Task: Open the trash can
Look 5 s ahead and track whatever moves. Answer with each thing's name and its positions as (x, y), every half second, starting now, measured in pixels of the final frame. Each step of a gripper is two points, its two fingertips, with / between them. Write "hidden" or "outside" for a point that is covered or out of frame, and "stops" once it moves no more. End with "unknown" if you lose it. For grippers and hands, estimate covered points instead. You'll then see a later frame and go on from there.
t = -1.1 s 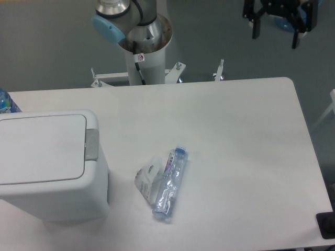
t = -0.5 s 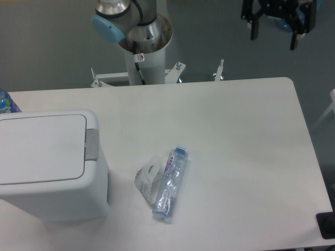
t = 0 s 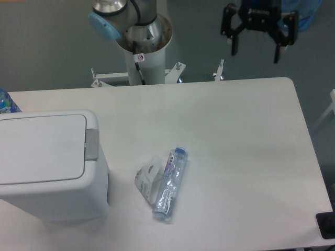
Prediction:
gripper: (268, 72)/(229, 65) (237, 95)/(196, 92) (194, 115)/(153, 111) (162, 146)/(119, 145) (142, 154)/(100, 153) (134, 158)/(92, 156) (133, 159)/(92, 156) (133, 159)/(92, 157) (130, 160)/(90, 157) stops

